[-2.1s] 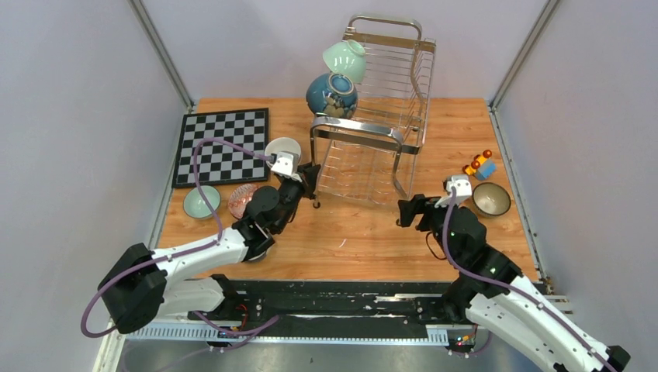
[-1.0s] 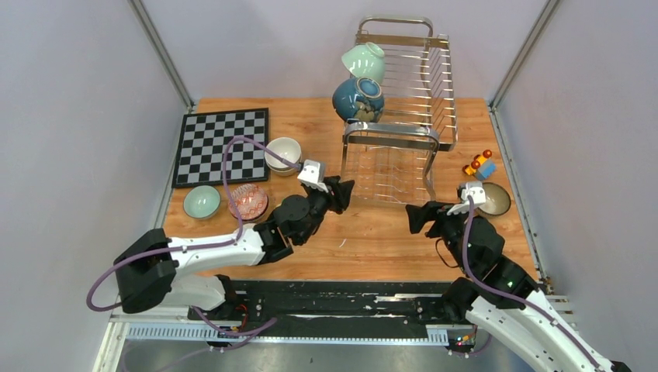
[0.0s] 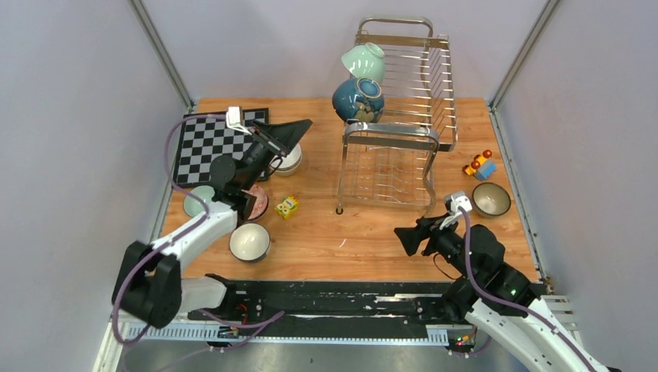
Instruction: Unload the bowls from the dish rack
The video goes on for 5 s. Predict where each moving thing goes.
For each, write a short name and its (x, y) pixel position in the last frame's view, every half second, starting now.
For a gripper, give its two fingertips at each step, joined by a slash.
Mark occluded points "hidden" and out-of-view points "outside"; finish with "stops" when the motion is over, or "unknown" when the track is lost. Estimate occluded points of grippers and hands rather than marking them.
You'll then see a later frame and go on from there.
dark blue bowl with beige interior: (358, 101) (358, 101) (358, 101) (358, 101) (358, 101) (360, 100) (361, 97) (363, 92) (366, 83) (354, 87) (319, 125)
robot's left gripper: (309, 122)/(310, 120) (324, 102)/(311, 101) (327, 107)/(316, 104) (334, 105)/(324, 101) (339, 103)/(330, 99) (345, 100)/(341, 98) (348, 96)/(347, 96) (351, 91)/(351, 91) (353, 85)/(353, 85) (344, 67)/(343, 67) (318, 111)/(317, 111)
robot's right gripper: (396, 228)/(416, 219) (393, 229)/(413, 221) (393, 227)/(412, 219) (393, 227)/(412, 219) (393, 227)/(413, 219) (393, 227)/(413, 219) (395, 226)/(415, 218) (396, 227)/(416, 219) (397, 228)/(417, 220) (400, 228)/(420, 221) (409, 222)/(431, 214)

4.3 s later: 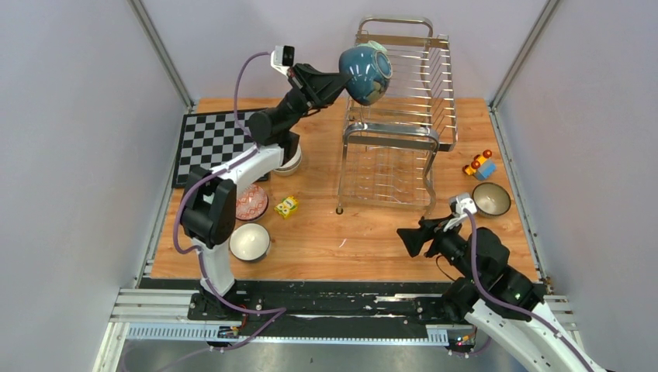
dark blue bowl with beige interior: (365, 75) (330, 113) (295, 150) (278, 182) (293, 208) (309, 233) (322, 251) (335, 265) (348, 280) stops
robot's left gripper: (351, 74)/(350, 74) (328, 85)/(327, 85) (300, 164)/(300, 164) (280, 192)/(280, 192) (301, 220)/(301, 220) (314, 256)/(314, 257) (325, 286)/(325, 286) (335, 299)/(334, 300) (341, 306)/(341, 306) stops
robot's right gripper: (399, 228)/(418, 221) (405, 225)/(427, 217) (414, 222)/(437, 213) (407, 224)/(430, 215) (398, 231)/(420, 224) (389, 239)/(408, 229) (384, 249)/(400, 236) (366, 263)/(380, 247) (358, 265)/(369, 253) (358, 270)/(364, 263) (362, 270)/(362, 270)

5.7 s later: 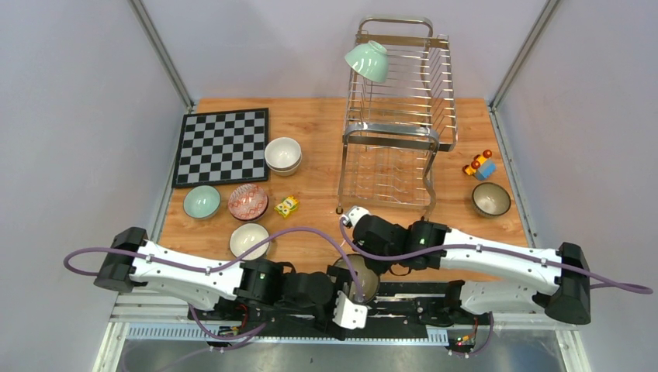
dark blue bowl with beige interior: (355, 280) (364, 263) (369, 251) (365, 247) (359, 248) (354, 248) (351, 251) (349, 257) (350, 260) (351, 264) (361, 265)
robot's left gripper: (354, 282)/(347, 320) (336, 258)/(345, 295) (318, 244)/(345, 256) (324, 247)/(339, 249) (317, 242)/(342, 245) (318, 241)/(334, 244) (330, 243)/(331, 243) (327, 248)/(327, 248) (331, 249)/(331, 249) (330, 252)/(330, 252) (316, 244)/(346, 251)
robot's right gripper: (368, 264)/(368, 264) (377, 255)/(377, 255) (391, 246)/(391, 246) (389, 246)/(389, 246) (384, 247)/(384, 247) (376, 248)/(376, 248) (374, 249)/(374, 249) (365, 247)/(380, 245) (361, 254)/(374, 248) (368, 254)/(371, 252) (378, 254)/(378, 254)

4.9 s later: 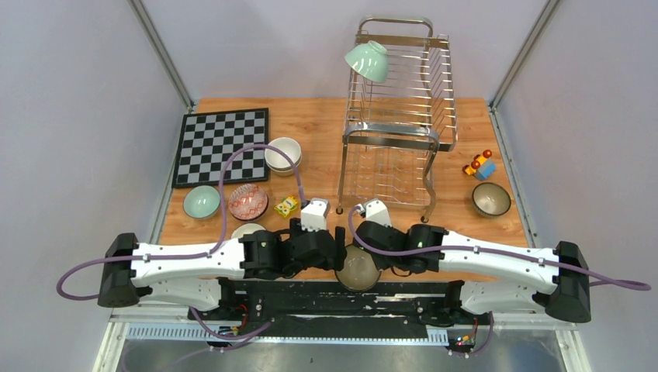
dark blue bowl with beige interior: (357, 267) (384, 255) stops
robot's left gripper: (316, 245)/(346, 251) (296, 239)/(325, 243) (292, 240)/(321, 244) (293, 239)/(322, 243) (283, 222)/(315, 228) (279, 134)/(311, 130) (321, 71)/(330, 56) (337, 61)/(335, 45) (345, 63)/(341, 46) (351, 59)/(347, 44) (355, 55)/(352, 47)
robot's right gripper: (377, 254)/(377, 254) (408, 249)/(408, 249) (407, 252)/(407, 252) (400, 252)/(411, 252) (391, 244)/(402, 240) (378, 253)/(383, 244) (375, 252)/(379, 243) (370, 252)/(374, 242) stops

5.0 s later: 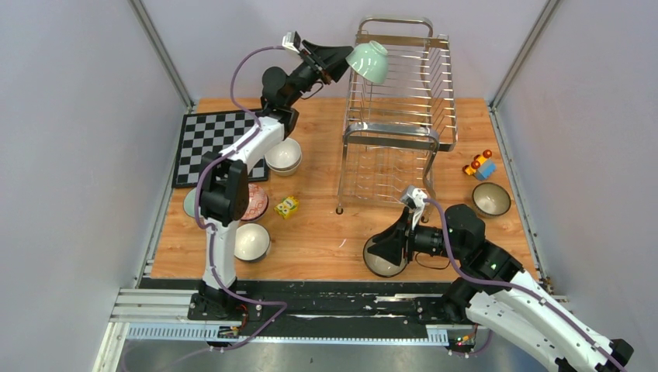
large mint green bowl: (368, 63) (369, 62) (371, 59) (372, 53) (370, 41) (361, 26) (336, 58) (303, 122) (285, 198) (302, 222) (308, 236)
robot's left gripper: (355, 55)/(352, 47) (356, 53)/(355, 50) (360, 50)/(360, 50) (360, 43)/(360, 42) (358, 34)/(358, 33) (346, 10)/(345, 10) (338, 41)/(338, 41) (296, 128)/(296, 128) (292, 205)/(293, 206) (314, 242)/(314, 243) (307, 264)/(306, 265)
robot's right gripper: (367, 248)/(372, 239) (367, 248)/(372, 240) (367, 251)/(371, 244) (367, 251)/(371, 244) (367, 251)/(371, 244) (367, 250)/(371, 243) (366, 245)/(377, 232) (369, 241)/(380, 225) (376, 239)/(388, 224) (382, 239)/(396, 228) (374, 239)/(387, 231)

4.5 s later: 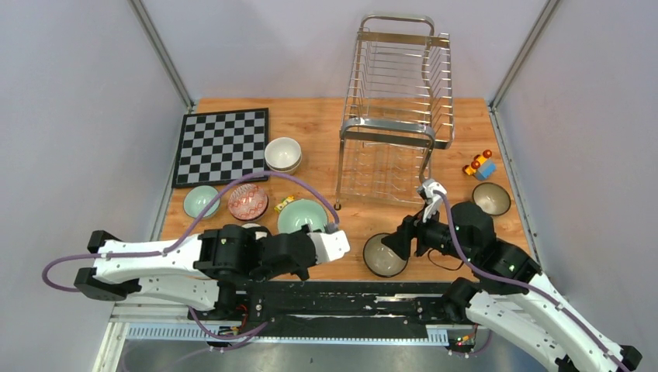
large mint green bowl: (302, 222) (308, 236) (314, 250) (324, 263) (328, 264) (326, 264) (338, 257) (344, 250) (338, 240) (329, 235) (327, 236)
robot's left gripper: (314, 242)/(314, 243) (307, 264)/(306, 265) (309, 271)/(309, 272) (316, 283)/(315, 284) (318, 283)/(317, 284) (318, 283)/(317, 285) (311, 234)/(317, 271) (286, 219)/(315, 233) (300, 236)/(327, 237) (302, 237)/(315, 237) (306, 237)/(312, 237)
robot's right gripper: (382, 239)/(396, 228) (373, 239)/(387, 231) (344, 237)/(358, 225) (339, 246)/(349, 234) (339, 251)/(344, 244) (340, 246)/(340, 246) (354, 241)/(354, 241) (362, 237)/(362, 237) (358, 229)/(358, 229) (348, 228)/(348, 228) (346, 230)/(346, 230)

